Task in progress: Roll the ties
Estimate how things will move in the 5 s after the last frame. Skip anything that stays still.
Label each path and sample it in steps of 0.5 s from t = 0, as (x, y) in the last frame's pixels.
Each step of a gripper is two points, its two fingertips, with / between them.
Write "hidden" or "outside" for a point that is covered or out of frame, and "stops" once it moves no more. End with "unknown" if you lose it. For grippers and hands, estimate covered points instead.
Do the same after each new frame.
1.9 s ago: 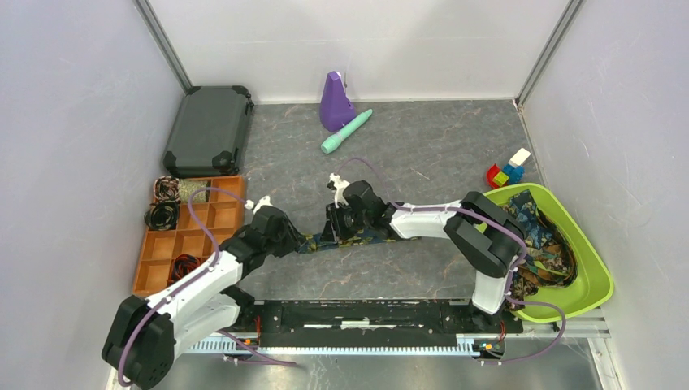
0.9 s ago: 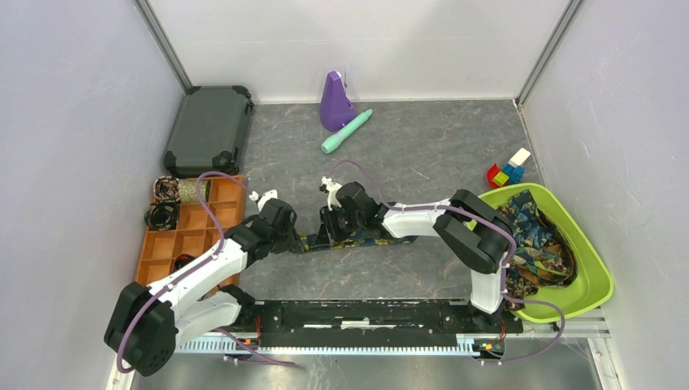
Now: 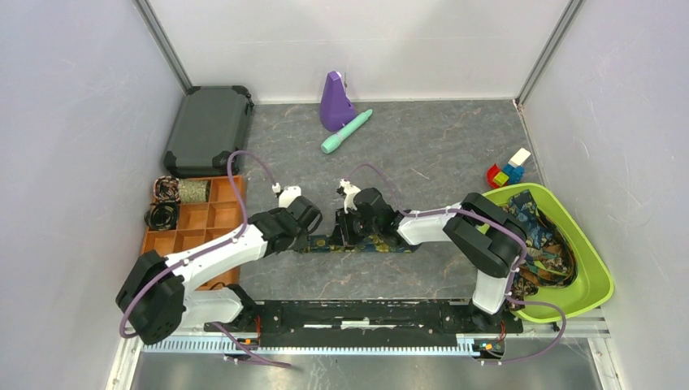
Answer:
blue and yellow floral tie: (358, 245) (365, 246) (371, 248) stops
robot's left gripper: (293, 239)/(302, 238) (296, 236)/(305, 237) (299, 234)/(308, 236) (306, 234)/(314, 238) (307, 237)/(320, 241) (316, 238)/(332, 242) (324, 238)/(341, 241) (319, 229)/(339, 230) (277, 234)/(297, 230) (288, 235)/(308, 231) (300, 237)/(318, 233)
robot's right gripper: (330, 241)/(332, 240) (343, 242)/(345, 241) (365, 237)/(368, 236) (375, 227)/(378, 227) (376, 229)/(379, 228) (372, 230)/(375, 229) (368, 234)/(370, 234) (354, 234)/(361, 232) (319, 234)/(325, 232) (318, 238)/(322, 236) (325, 237)/(329, 235)

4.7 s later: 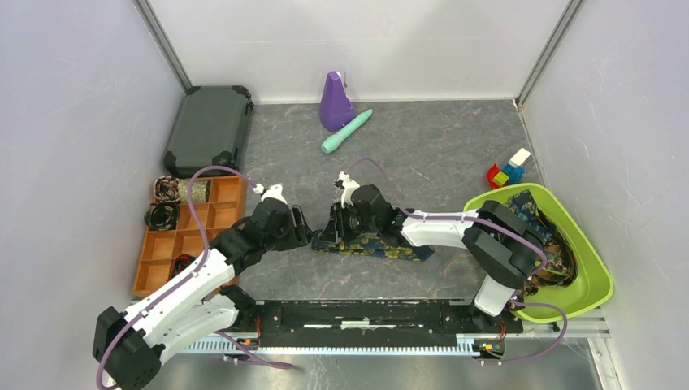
robot's left gripper: (294, 237)/(312, 234) (303, 237)/(321, 234) (308, 238)/(327, 236) (313, 241)/(331, 239) (315, 239)/(332, 238) (316, 241)/(331, 239) (320, 241)/(333, 240) (326, 241)/(334, 240) (322, 241)/(330, 240) (319, 239)/(328, 238) (316, 237)/(326, 237)
robot's right gripper: (321, 237)/(325, 235) (328, 237)/(332, 236) (330, 237)/(333, 236) (333, 237)/(336, 236) (334, 238)/(337, 237) stops

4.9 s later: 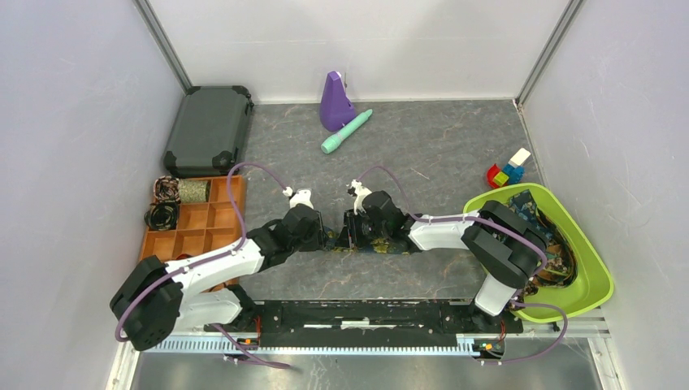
blue and yellow floral tie: (367, 243) (366, 243) (365, 243) (364, 243) (363, 243) (359, 244) (354, 245) stops
robot's left gripper: (317, 237)/(327, 237) (315, 238)/(325, 238) (313, 238)/(324, 238) (311, 238)/(322, 239) (310, 237)/(321, 238) (307, 238)/(318, 239) (298, 238)/(309, 240) (298, 237)/(308, 240) (305, 239)/(314, 243) (309, 241)/(318, 245) (312, 241)/(327, 249)
robot's right gripper: (336, 244)/(339, 242) (331, 242)/(334, 241) (330, 243)/(332, 242) (334, 241)/(337, 240) (336, 239)/(339, 238) (327, 243)/(329, 242) (333, 240)/(354, 232) (360, 231)/(383, 228) (369, 223)/(393, 220) (374, 221)/(399, 218) (374, 221)/(399, 219)

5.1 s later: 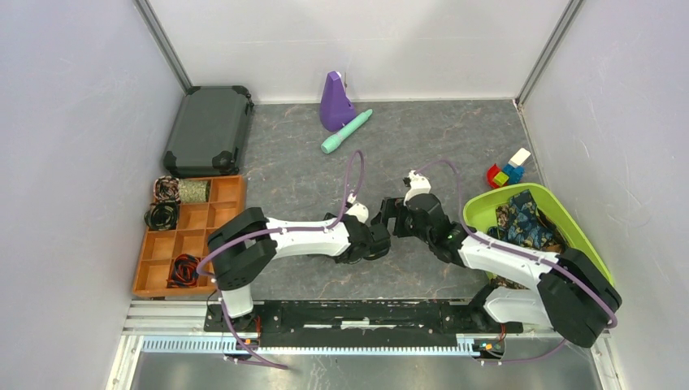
blue and yellow floral tie: (350, 246) (350, 246) (348, 246) (345, 246) (344, 246) (343, 246) (343, 246) (343, 245) (340, 241) stops
robot's left gripper: (314, 241)/(330, 248) (316, 238)/(335, 246) (296, 232)/(318, 236) (284, 238)/(305, 237) (284, 239)/(303, 236) (288, 241)/(307, 239) (291, 241)/(310, 238) (289, 241)/(309, 238) (290, 240)/(312, 236) (279, 235)/(297, 230) (280, 257)/(287, 253)
robot's right gripper: (373, 221)/(398, 218) (365, 222)/(389, 219) (349, 227)/(369, 223) (323, 240)/(335, 238) (318, 240)/(327, 239) (318, 242)/(330, 241) (318, 242)/(327, 241) (319, 243)/(326, 243) (324, 242)/(330, 242) (327, 238)/(333, 237) (308, 200)/(311, 198)

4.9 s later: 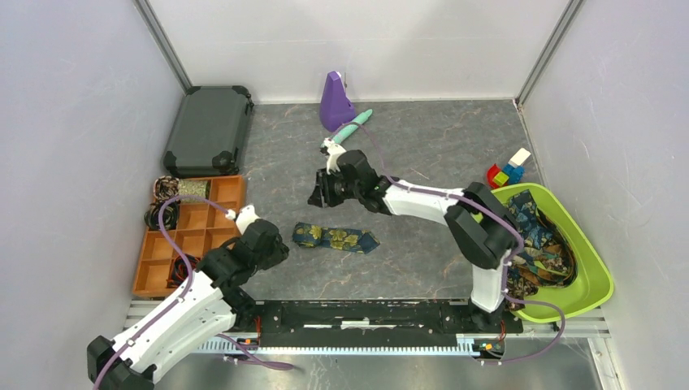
robot's left gripper: (279, 252)/(287, 249) (293, 261)/(297, 259) (300, 250)/(303, 248) (301, 241)/(303, 240) (301, 236)/(304, 234) (292, 241)/(295, 239) (275, 239)/(284, 234) (273, 225)/(294, 219) (271, 224)/(292, 218) stops
robot's right gripper: (310, 202)/(314, 200) (314, 211)/(314, 211) (310, 215)/(310, 215) (305, 220)/(305, 220) (306, 219)/(306, 219) (307, 219)/(307, 219) (316, 210)/(321, 207) (338, 217)/(348, 215) (328, 253)/(333, 252) (331, 260)/(335, 259) (339, 238)/(343, 237)

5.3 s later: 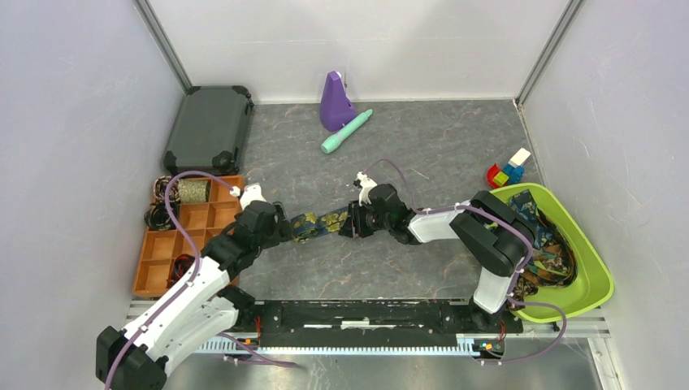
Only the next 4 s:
robot's left gripper: (266, 233)/(289, 226) (266, 236)/(288, 226) (272, 239)/(293, 229) (274, 240)/(294, 230) (274, 239)/(295, 229) (275, 233)/(295, 222) (284, 227)/(302, 217) (289, 227)/(305, 219) (298, 223)/(307, 219)
robot's right gripper: (340, 232)/(345, 231) (315, 219)/(326, 214) (314, 222)/(322, 219) (306, 219)/(316, 216) (307, 221)/(315, 220) (309, 220)/(315, 219) stops

